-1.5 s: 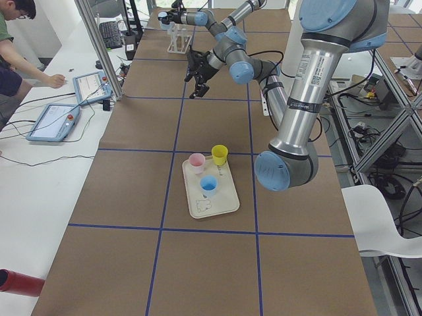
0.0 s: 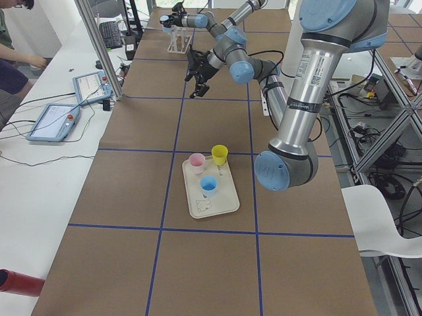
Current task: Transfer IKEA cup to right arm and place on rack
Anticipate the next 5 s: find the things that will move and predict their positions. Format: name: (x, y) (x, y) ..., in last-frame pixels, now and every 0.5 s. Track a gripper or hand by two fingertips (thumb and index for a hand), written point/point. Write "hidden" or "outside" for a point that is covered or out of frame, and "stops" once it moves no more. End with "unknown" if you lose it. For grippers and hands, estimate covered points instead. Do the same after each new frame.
pale blue cup: (166, 24) (167, 28) (168, 32) stops
hand on the left: (46, 61)/(48, 65) (38, 65)/(37, 69) (30, 68)/(27, 74) (28, 70)/(24, 75) (28, 70)/(24, 75) (31, 72)/(28, 76) (35, 74)/(32, 78) (37, 75)/(35, 79) (38, 74)/(36, 78) outside outside
robot's left gripper: (191, 98)/(186, 82) (191, 98)/(186, 82) (191, 98)/(186, 82) (191, 97)/(187, 82) (191, 97)/(187, 81) (188, 103)/(185, 88) (203, 132)/(200, 117) (204, 157)/(204, 140) (203, 184)/(203, 165) (201, 199)/(200, 180) (205, 201)/(204, 182)
robot's right gripper: (161, 23)/(166, 18) (162, 25)/(167, 20) (163, 26)/(167, 21) (162, 28)/(169, 21) (160, 23)/(166, 17) (158, 15)/(164, 11) (163, 21)/(168, 18) (171, 28)/(175, 29) (178, 33)/(181, 35) (179, 35)/(183, 37) (180, 36)/(183, 38)

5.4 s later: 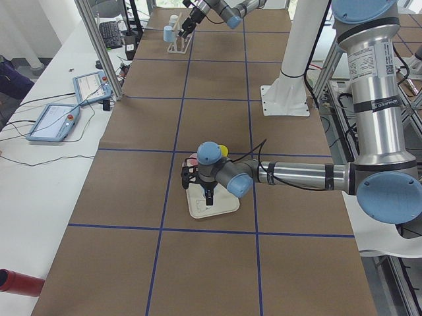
blue cup: (208, 186) (208, 186) (208, 186) (205, 183) (197, 176) (175, 157) (152, 137) (160, 107) (172, 75) (185, 44) (185, 41)
robot's left gripper: (208, 202)/(208, 183) (212, 203)/(212, 185) (212, 200)/(212, 190) (212, 190)/(212, 189) (199, 186)/(199, 185) (173, 173)/(173, 173) (155, 138)/(155, 138) (164, 105)/(164, 104) (177, 74)/(177, 74) (190, 50)/(189, 50) (189, 44)/(189, 43)
robot's right gripper: (180, 37)/(184, 39) (181, 38)/(184, 40) (181, 38)/(184, 40) (181, 38)/(185, 40) (183, 39)/(186, 41) (185, 42)/(188, 44) (185, 42)/(188, 45) (185, 37)/(189, 44) (185, 31)/(190, 42) (184, 25)/(190, 38) (183, 24)/(189, 38)

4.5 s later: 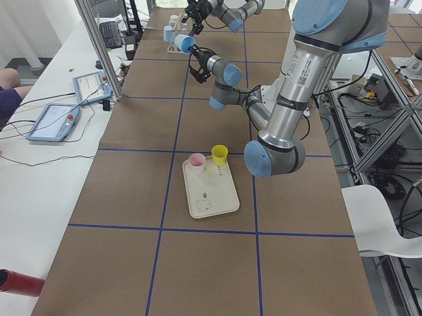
blue cup: (185, 43) (185, 41) (186, 39) (187, 37) (189, 37) (191, 36) (193, 35) (195, 34) (193, 33) (191, 32) (184, 26)
robot's left gripper: (190, 50)/(189, 49) (189, 44)/(189, 43) (191, 44)/(191, 43) (192, 43)/(192, 43) (194, 43)/(194, 42) (196, 40)/(195, 40) (198, 40)/(198, 40) (200, 40)/(199, 39) (200, 40)/(199, 40) (203, 42)/(198, 34) (205, 44)/(198, 32)
robot's right gripper: (184, 25)/(190, 38) (183, 24)/(189, 38) (185, 26)/(191, 40) (186, 28)/(192, 42) (186, 29)/(192, 42) (185, 29)/(192, 43) (186, 30)/(192, 43) (186, 30)/(192, 43) (186, 32)/(191, 43) (182, 30)/(186, 40) (177, 26)/(181, 35)

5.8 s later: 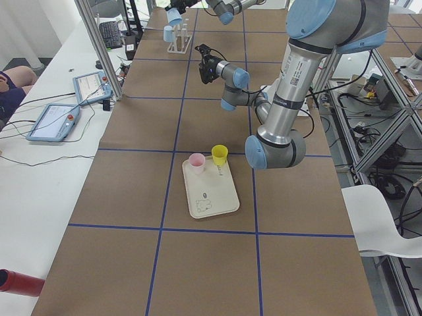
blue cup: (174, 16) (173, 5) (182, 2) (189, 2) (191, 5) (189, 8) (187, 11) (185, 13) stops
hand on the left: (5, 83)/(9, 88) (20, 86)/(25, 90) (24, 87)/(29, 91) (23, 91)/(27, 96) (16, 98)/(19, 104) (15, 97)/(17, 103) (14, 96)/(16, 102) (15, 88)/(17, 94) (22, 68)/(23, 74) (29, 48)/(30, 54) (27, 47)/(28, 53)
hand on the right: (3, 77)/(7, 80) (14, 77)/(18, 82) (16, 78)/(21, 83) (18, 76)/(22, 82) (17, 72)/(21, 78) outside outside outside outside outside outside
robot's left gripper: (198, 65)/(195, 50) (189, 77)/(187, 59) (179, 86)/(177, 67) (172, 104)/(169, 86) (165, 123)/(164, 107) (163, 129)/(163, 114) stops
robot's right gripper: (166, 11)/(169, 16) (166, 0)/(171, 1) outside outside (185, 2)/outside (183, 8)/(187, 3) (180, 11)/(184, 6) stops

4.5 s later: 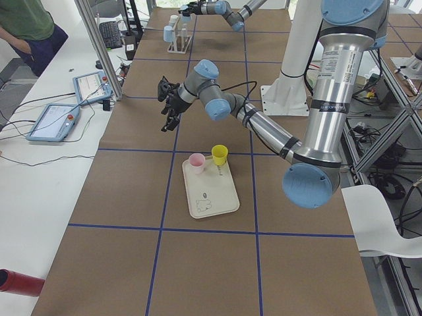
blue cup: (185, 15) (186, 16) (186, 17) (186, 19) (188, 23) stops
hand on the left: (29, 47)/(30, 54) (27, 47)/(28, 53) (26, 47)/(27, 53) (27, 48)/(29, 55) (29, 49)/(31, 55) (31, 49)/(33, 55) (32, 49)/(34, 55) (44, 55)/(46, 61) (52, 57)/(52, 63) (53, 52)/(50, 58) (54, 48)/(48, 54)
robot's left gripper: (163, 131)/(163, 115) (163, 131)/(163, 115) (163, 131)/(163, 115) (163, 130)/(163, 115) (163, 130)/(163, 114) (163, 130)/(163, 114) (163, 131)/(163, 115) (172, 142)/(172, 126) (189, 161)/(189, 145) (206, 169)/(204, 152) (200, 167)/(197, 151)
robot's right gripper: (180, 13)/(183, 8) (180, 14)/(184, 9) (180, 14)/(184, 9) (180, 15)/(184, 10) (181, 16)/(185, 10) (181, 17)/(186, 10) (179, 13)/(184, 6) (177, 6)/(181, 1) (176, 6)/(180, 3) (173, 11)/(177, 12) (175, 17)/(179, 20)

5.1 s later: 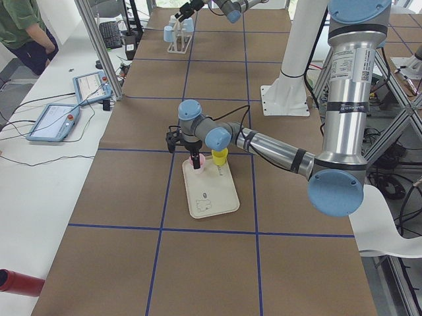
pink cup: (196, 163) (196, 163) (197, 163) (198, 162) (200, 162) (190, 160) (180, 152) (174, 121) (168, 90) (171, 70) (181, 60)
hand on the left: (54, 47)/(48, 53) (56, 50)/(52, 56) (57, 51)/(55, 57) (55, 48)/(53, 54) (52, 44)/(50, 50) (53, 49)/(51, 57) (52, 54)/(51, 64) (47, 58)/(46, 67) (42, 62)/(41, 70) (44, 61)/(44, 68) (51, 58)/(54, 64)
robot's left gripper: (198, 168)/(195, 151) (196, 173)/(194, 157) (201, 176)/(199, 160) (202, 175)/(201, 165) (203, 173)/(202, 167) (200, 169)/(200, 169) (181, 157)/(181, 157) (165, 124)/(164, 123) (167, 99)/(167, 99) (177, 70)/(177, 69) (187, 61)/(186, 60)
robot's right gripper: (176, 18)/(179, 21) (177, 25)/(181, 28) (178, 27)/(182, 31) (179, 28)/(182, 32) (179, 28)/(183, 32) (179, 29)/(183, 32) (181, 30)/(184, 34) (184, 33)/(187, 40) (185, 33)/(189, 42) (185, 31)/(190, 43) (189, 32)/(195, 45)

